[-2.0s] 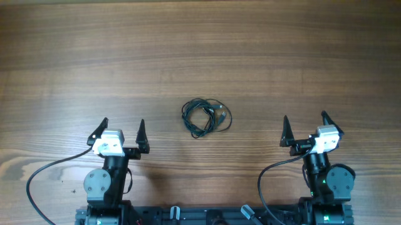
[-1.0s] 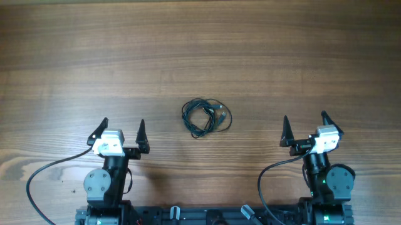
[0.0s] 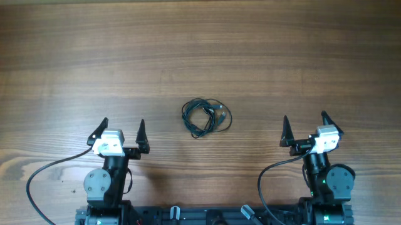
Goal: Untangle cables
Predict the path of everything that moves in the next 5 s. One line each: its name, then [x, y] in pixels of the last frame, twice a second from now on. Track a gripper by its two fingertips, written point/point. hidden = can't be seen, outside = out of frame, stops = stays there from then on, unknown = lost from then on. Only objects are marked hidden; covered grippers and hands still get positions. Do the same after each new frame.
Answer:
tangled black cable bundle: [206, 117] [206, 117] [206, 117] [206, 117] [206, 117] [206, 117] [206, 117] [206, 117] [206, 117] [205, 117] [189, 119]
robot's left gripper: [107, 119]/[141, 120] [107, 119]/[141, 120] [107, 119]/[141, 120] [112, 113]/[146, 119] [125, 109]/[154, 111] [158, 99]/[175, 95] [171, 121]/[190, 113] [177, 125]/[195, 117] [180, 124]/[191, 119] [180, 124]/[188, 119] [170, 126]/[170, 126]

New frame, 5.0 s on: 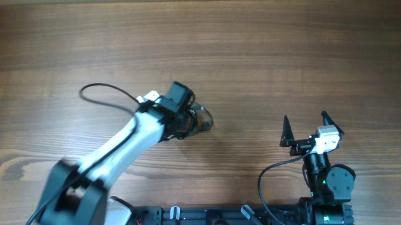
tangled black cable bundle: [187, 119] [178, 122] [179, 125] [193, 119] [217, 117] [200, 130] [222, 149] [232, 144] [238, 133] [241, 127] [231, 125]
robot's left gripper: [168, 125]/[168, 124] [157, 124]/[157, 124] [159, 127]/[159, 126] [172, 121]/[172, 121] [198, 118]/[198, 117] [183, 122]/[183, 122] [218, 137]/[218, 137] [197, 122]/[226, 137] [209, 139]/[237, 130] [218, 141]/[238, 129] [217, 129]/[218, 129]
robot's right gripper: [286, 117]/[321, 112] [286, 117]/[321, 112] [267, 128]/[272, 128] [252, 138]/[256, 143] [237, 133]/[243, 140] [231, 141]/[238, 138] [231, 145]/[234, 142] [236, 137]/[236, 137] [246, 121]/[246, 121] [247, 118]/[247, 118] [243, 123]/[244, 129]

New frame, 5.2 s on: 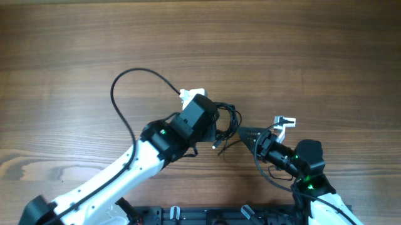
tangled black cable bundle: [224, 124] [226, 112] [235, 112] [240, 122] [238, 130] [230, 131] [216, 119] [202, 108] [204, 114] [206, 120] [211, 126]
robot's left gripper: [208, 123]/[209, 123] [211, 111]/[211, 111] [221, 110]/[221, 110] [229, 120]/[230, 120] [241, 136]/[241, 136] [224, 124]/[224, 124] [191, 97]/[191, 97] [197, 101]/[197, 100] [202, 104]/[202, 104] [195, 115]/[196, 115] [198, 122]/[198, 122]
robot's right gripper: [238, 129]/[241, 135] [232, 139]/[236, 136] [235, 134]/[236, 134] [240, 125]/[240, 125] [243, 123]/[244, 125] [241, 122]/[246, 122] [237, 131]/[243, 131] [214, 150]/[225, 137] [212, 141]/[212, 141] [223, 139]/[223, 139] [233, 126]/[233, 126]

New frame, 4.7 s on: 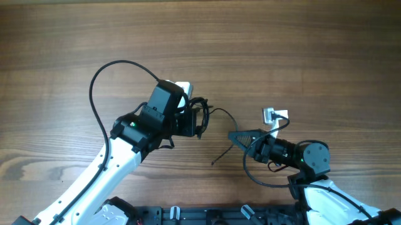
tangled black cable bundle: [206, 122] [215, 127] [222, 128] [228, 124] [226, 114] [211, 103] [218, 110] [232, 119] [238, 118] [231, 114] [239, 122]
robot's left gripper: [194, 118]/[194, 118] [199, 127]/[199, 127] [208, 136]/[209, 136] [222, 126]/[222, 126] [227, 117]/[227, 117] [202, 95]/[202, 95] [214, 106]/[214, 105] [230, 117]/[230, 117] [235, 115]/[235, 115] [226, 109]/[226, 109] [237, 123]/[237, 123]
robot's right gripper: [229, 135]/[229, 135] [237, 120]/[237, 120] [246, 107]/[246, 107] [242, 110]/[242, 110] [238, 117]/[239, 116] [232, 122]/[239, 119] [232, 122]/[234, 128] [237, 115]/[234, 124] [237, 115]/[235, 122] [229, 121]/[226, 133] [233, 118]/[230, 125]

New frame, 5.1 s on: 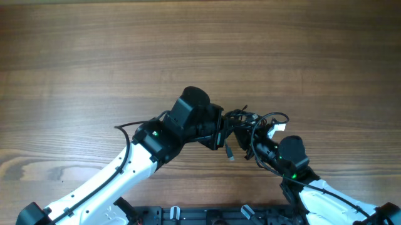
tangled black cable bundle: [242, 124] [226, 111] [221, 115] [219, 117] [222, 117] [224, 119] [237, 112] [236, 120] [226, 124] [211, 135] [224, 141]
robot's left gripper: [239, 123]/[239, 123] [219, 96]/[219, 96] [203, 107]/[203, 107] [219, 116]/[219, 116] [224, 115]/[224, 115] [226, 118]/[230, 115] [194, 129]/[208, 109] [216, 128]/[234, 111] [205, 110]/[205, 109] [206, 132]/[206, 132] [190, 126]/[212, 124]
robot's right gripper: [232, 122]/[231, 122] [229, 132]/[229, 134] [227, 117]/[230, 126] [224, 126]/[225, 132] [225, 122]/[225, 135] [228, 124]/[228, 124] [246, 108]/[247, 108] [241, 119]/[241, 120] [233, 116]/[238, 130] [220, 128]/[231, 120] [231, 123]/[231, 123]

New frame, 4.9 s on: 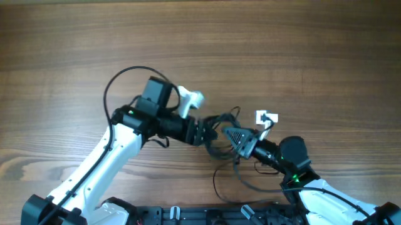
tangled black cable bundle: [222, 142] [232, 133] [219, 123] [216, 123] [217, 131] [216, 138] [212, 128] [227, 114] [235, 111] [235, 118] [244, 126]
robot's left gripper: [205, 133]/[217, 138] [213, 129]/[234, 118] [218, 119]/[218, 119] [207, 101]/[207, 101] [202, 124]/[202, 124] [211, 131]/[211, 131] [194, 118]/[194, 118] [220, 101]/[220, 101] [229, 104]/[230, 104] [218, 105]/[218, 105] [239, 123]/[239, 123]
robot's right gripper: [223, 130]/[223, 130] [239, 119]/[238, 120] [233, 118]/[234, 129] [222, 126]/[229, 125] [233, 120]/[242, 117] [236, 124]/[236, 124] [243, 122]/[244, 122] [240, 128]/[242, 130] [229, 132]/[231, 127] [232, 133]/[232, 133] [241, 119]/[241, 119]

